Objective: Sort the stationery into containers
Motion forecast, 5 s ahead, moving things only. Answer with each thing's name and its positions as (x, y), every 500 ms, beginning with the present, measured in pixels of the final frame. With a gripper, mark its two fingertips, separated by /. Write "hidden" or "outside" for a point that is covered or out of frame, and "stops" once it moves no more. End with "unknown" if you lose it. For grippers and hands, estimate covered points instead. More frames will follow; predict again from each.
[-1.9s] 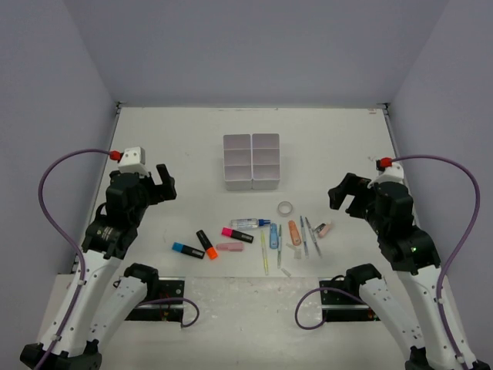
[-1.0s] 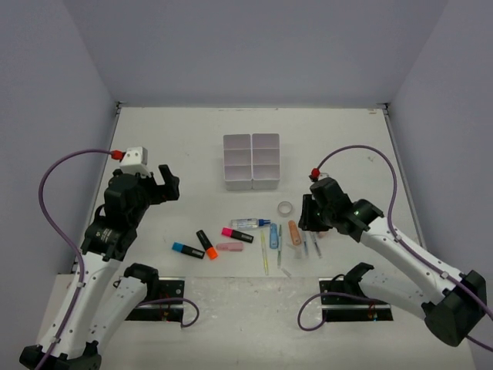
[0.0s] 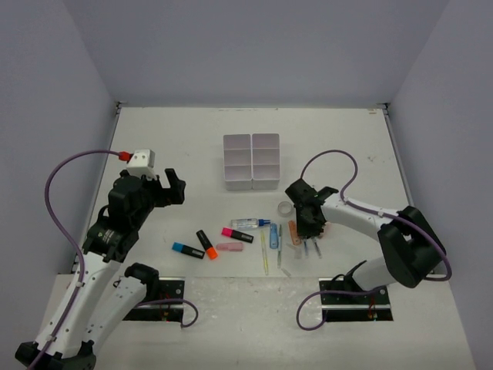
blue pen: (304, 237) (306, 236) (326, 221) (348, 208) (354, 207) (353, 206) (350, 205) (323, 208) (296, 212) (269, 216) (263, 214)
clear cap of blue pen: (286, 272) (286, 272) (286, 272) (286, 272) hidden hidden hidden hidden hidden hidden (263, 181)
robot's left gripper: (156, 183)/(184, 183) (159, 183)/(187, 183) (230, 212)/(258, 216) (286, 249)/(310, 246) (277, 271)/(298, 265) (280, 272)/(293, 268) (282, 272)/(291, 269) (291, 273)/(292, 273) (265, 212)/(266, 212) (250, 173)/(251, 173) (263, 181)/(264, 182)
robot's right gripper: (302, 237)/(307, 236) (304, 234)/(305, 234) (329, 203)/(330, 204) (347, 209)/(348, 209) (354, 206)/(355, 207) (353, 206)/(354, 206) (351, 205)/(351, 205) (349, 205)/(350, 205) (326, 207)/(326, 207) (265, 217)/(265, 217) (259, 215)/(259, 215)

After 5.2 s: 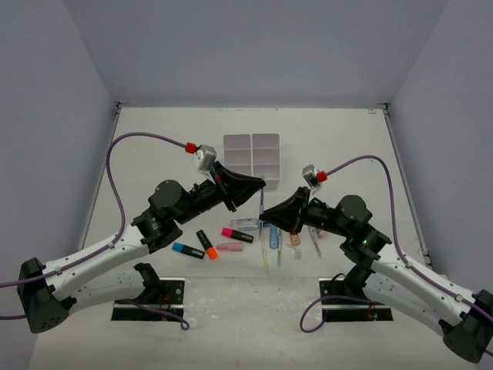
blue pen: (261, 213) (262, 212) (263, 210) (264, 208) (266, 206) (266, 202) (264, 200) (263, 202) (263, 203) (263, 203) (261, 200)
robot's left gripper: (263, 181)/(264, 181) (263, 181)/(264, 181) (264, 181)/(264, 181) (265, 181)/(266, 182) (268, 186)/(268, 186) (266, 189)/(270, 194) (266, 194)/(267, 194) (262, 187)/(267, 199) (250, 165)/(262, 180) (264, 175)/(266, 178) (268, 176)/(269, 176)
robot's right gripper: (260, 215)/(260, 214) (262, 213)/(262, 213) (263, 211)/(263, 211) (264, 208)/(264, 208) (266, 204)/(266, 204) (266, 201)/(266, 200) (261, 202)/(263, 199) (254, 206)/(254, 205) (254, 208)/(255, 207) (255, 210)/(255, 209) (255, 204)/(256, 203)

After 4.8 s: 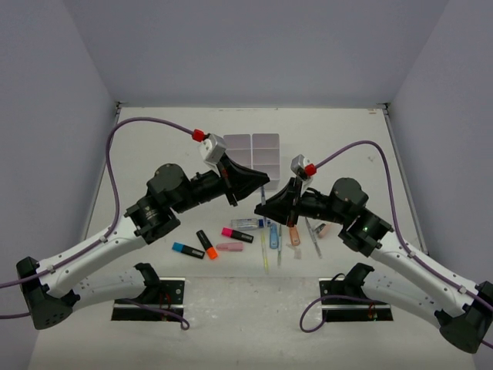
blue pen: (263, 203) (256, 192) (250, 180) hidden hidden hidden (276, 147) stops
clear cap of blue pen: hidden hidden (260, 158) hidden hidden hidden (280, 143) stops
robot's left gripper: (268, 178)/(269, 178) (261, 167)/(262, 167) (267, 159)/(267, 160) (199, 144)/(228, 146) (188, 189)/(216, 191) (185, 194)/(213, 196) (198, 207)/(226, 205) (206, 208)/(233, 206) (221, 217)/(248, 219) (222, 216)/(250, 220) (224, 213)/(251, 218)
robot's right gripper: (255, 208)/(256, 207) (251, 194)/(252, 193) (235, 185)/(235, 184) (259, 155)/(260, 155) (266, 126)/(267, 126) (260, 137)/(275, 135) (295, 168)/(307, 168) (299, 228)/(302, 228) (306, 229)/(309, 229) (308, 236)/(312, 236) (309, 236)/(313, 236)

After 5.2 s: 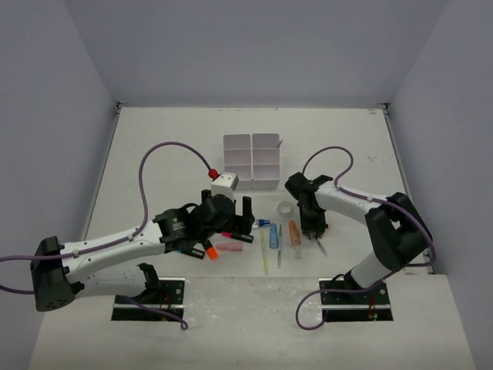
grey pen: (315, 237) (315, 238) (311, 239) (307, 232) (326, 211) (348, 203) (350, 206) stops
robot's left gripper: (226, 213)/(253, 219) (229, 215)/(255, 222) (230, 214)/(256, 222) (229, 213)/(255, 220) (260, 218)/(285, 225) (295, 242)/(302, 242) (294, 245)/(297, 245) (294, 247)/(296, 247) (295, 250)/(298, 251) stops
robot's right gripper: (311, 237)/(316, 237) (312, 237)/(318, 236) (307, 239)/(312, 239) (306, 238)/(306, 238) (329, 199)/(329, 199) (349, 204)/(349, 205) stops

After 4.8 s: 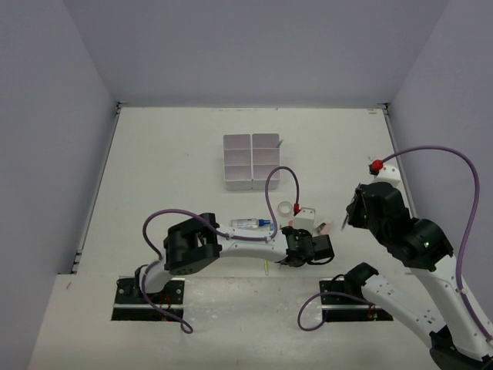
grey pen: (350, 207) (350, 206) (350, 206) (295, 215) (262, 222) (260, 223) (263, 222) (264, 221) (266, 219) (268, 218) (268, 215)
robot's left gripper: (295, 251)/(297, 251) (295, 251)/(297, 251) (298, 248)/(298, 248) (267, 173)/(267, 173) (269, 184)/(269, 184) (272, 187)/(272, 188) (271, 187)/(272, 187) (272, 187)/(272, 188) (273, 189)/(274, 189) (274, 188)/(274, 189) (272, 184)/(272, 184)
robot's right gripper: (351, 207)/(351, 207) (351, 207)/(351, 207) (349, 206)/(350, 206) (289, 213)/(289, 213) (260, 223)/(260, 222) (259, 224)/(259, 224) (261, 224)/(261, 223) (263, 222)/(263, 222) (265, 221)/(265, 221) (266, 220)/(266, 220) (269, 215)/(269, 214)

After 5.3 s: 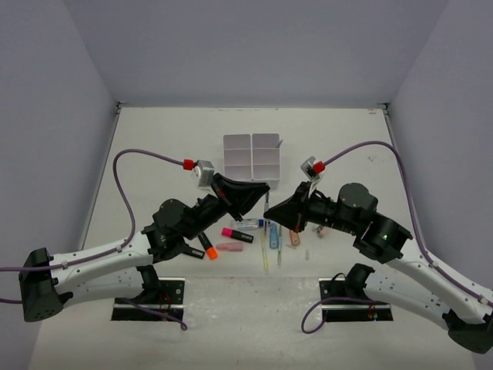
grey pen: (267, 213) (267, 207) (263, 206) (262, 206) (260, 206) (261, 210) (260, 212) (260, 210) (255, 199) (246, 192) (248, 173)
clear cap of grey pen: (267, 187) (269, 185) (266, 185) (264, 185) (261, 184) (260, 187) hidden hidden hidden (258, 174) (261, 158)
robot's left gripper: (267, 185)/(268, 186) (269, 188)/(272, 191) (273, 198)/(273, 198) (269, 199)/(269, 199) (265, 188)/(272, 199) (259, 175)/(270, 188) (263, 174)/(268, 180) (270, 181)/(270, 181) (267, 170)/(267, 170) (265, 166)/(266, 166) (235, 148)/(265, 158)
robot's right gripper: (265, 212)/(265, 212) (265, 209)/(265, 209) (263, 209)/(265, 207) (254, 213)/(255, 209) (254, 211)/(254, 210) (255, 214)/(255, 213) (254, 218)/(255, 217) (255, 214)/(255, 214) (251, 199)/(251, 198) (237, 198)/(237, 197) (248, 173)/(249, 173)

